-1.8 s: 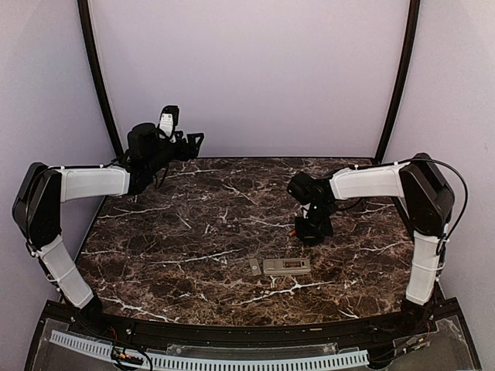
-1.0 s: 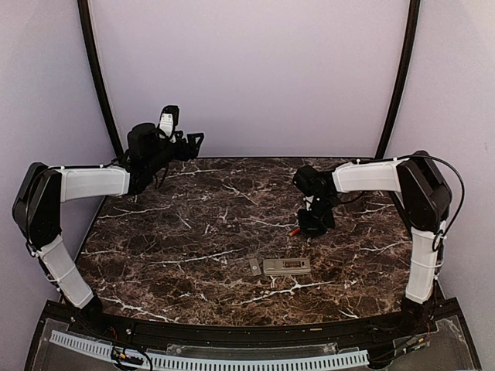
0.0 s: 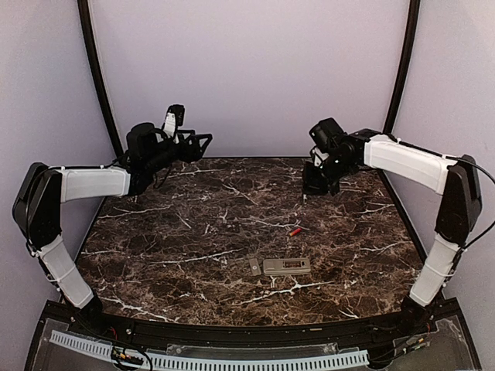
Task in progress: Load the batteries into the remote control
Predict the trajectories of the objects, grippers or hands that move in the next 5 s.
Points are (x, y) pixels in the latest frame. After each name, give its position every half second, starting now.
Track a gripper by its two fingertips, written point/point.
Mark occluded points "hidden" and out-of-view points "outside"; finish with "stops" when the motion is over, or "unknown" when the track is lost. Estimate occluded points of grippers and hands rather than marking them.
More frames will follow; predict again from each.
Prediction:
gold and white battery: (305, 199) (289, 142) (296, 142) (303, 148) (307, 153) (305, 165) (302, 177) (299, 182) (298, 183) (298, 187) (304, 220)
robot's left gripper: (196, 133)/(212, 138) (255, 145)/(264, 157) (290, 157)/(295, 167) (308, 150)/(315, 157) (314, 155)/(315, 156) (313, 160)/(315, 162) (304, 182)/(306, 186) (301, 186)/(303, 190) (301, 187)/(302, 191) (299, 189)/(301, 194) (277, 221)/(283, 249)
robot's right gripper: (304, 192)/(306, 193) (288, 131)/(289, 131) (294, 127)/(295, 127) (306, 137)/(307, 137) (306, 140)/(307, 140) (304, 146)/(318, 143) (308, 165)/(320, 168) (306, 178)/(314, 183) (296, 182)/(301, 184) (298, 185)/(300, 185) (311, 225)/(313, 226)

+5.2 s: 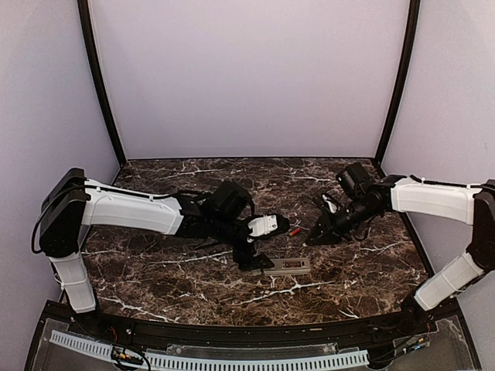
gold and white battery: (306, 244) (299, 253) (295, 261) (293, 263) (293, 264) hidden hidden hidden hidden hidden (296, 264)
robot's left gripper: (269, 240)/(273, 267) (271, 250)/(273, 276) (272, 257)/(275, 278) (276, 259)/(279, 278) (285, 257)/(288, 270) (290, 264)/(292, 274) (290, 264)/(291, 271) (291, 265)/(291, 269) (290, 262)/(292, 271) (292, 265)/(292, 267) (292, 266)/(292, 267)
robot's right gripper: (307, 242)/(309, 243) (301, 251)/(303, 252) (297, 259)/(299, 260) (296, 261)/(298, 261) stops

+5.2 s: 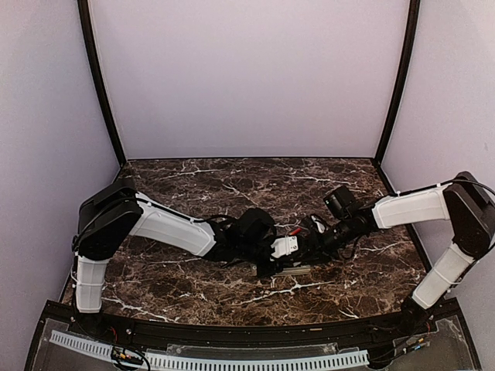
robot's left gripper: (291, 266)/(292, 267) (291, 266)/(291, 267) (292, 259)/(293, 267) (280, 253)/(281, 275) (270, 258)/(271, 278) (270, 258)/(271, 277) (270, 258)/(271, 275) stops

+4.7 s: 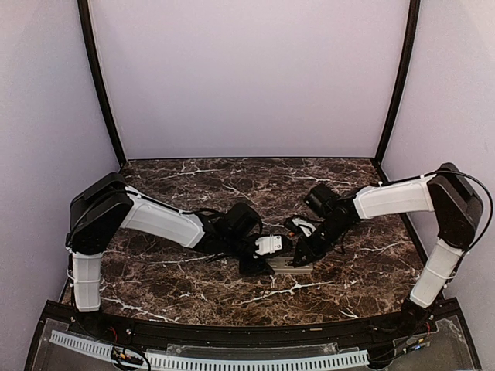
robot's left gripper: (272, 258)/(273, 273) (270, 254)/(270, 269) (267, 252)/(266, 268) (265, 254)/(263, 269) (265, 254)/(263, 269) (265, 254)/(263, 269) (265, 254)/(263, 269) (266, 255)/(264, 270) (265, 254)/(264, 270) (265, 251)/(263, 273) (282, 267)/(279, 282)
robot's right gripper: (294, 265)/(298, 264) (296, 262)/(297, 261) (292, 255)/(293, 254) (290, 267)/(290, 266) (290, 265)/(291, 264) (292, 264)/(293, 263) (290, 265)/(290, 264) stops

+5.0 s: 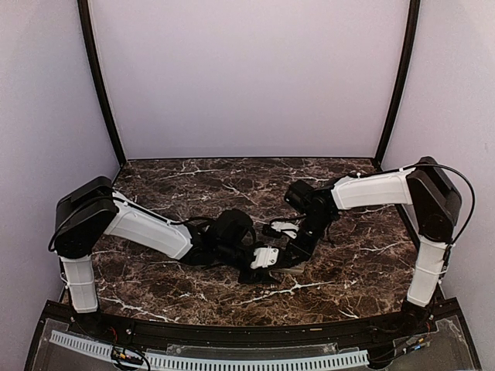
robot's left gripper: (282, 267)/(279, 282) (280, 260)/(279, 274) (283, 260)/(283, 271) (283, 263)/(283, 269) stops
robot's right gripper: (287, 266)/(288, 265) (287, 266)/(288, 265) (286, 266)/(287, 265) (286, 268)/(287, 266) (287, 268)/(288, 266) (286, 267)/(288, 264) (287, 267)/(289, 263) (287, 264)/(290, 259) (290, 258)/(294, 253) (301, 243)/(307, 242) (297, 257)/(303, 258)

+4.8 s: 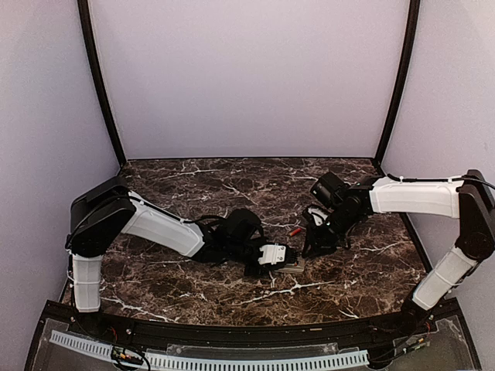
robot's left gripper: (281, 264)/(281, 267) (281, 264)/(281, 267) (281, 264)/(281, 267) (281, 264)/(281, 267) (281, 264)/(281, 267) (281, 264)/(281, 267) (281, 264)/(281, 267) (281, 264)/(281, 267) (281, 264)/(281, 266) (269, 247)/(270, 251) (245, 223)/(250, 230)
robot's right gripper: (303, 256)/(309, 256) (296, 259)/(300, 260) (295, 265)/(299, 266) (296, 266)/(298, 266) (297, 266)/(299, 266) (296, 260)/(300, 261) (295, 263)/(298, 263) (293, 263)/(294, 264) (292, 263)/(293, 263) (292, 262)/(293, 262) (280, 236)/(288, 228)

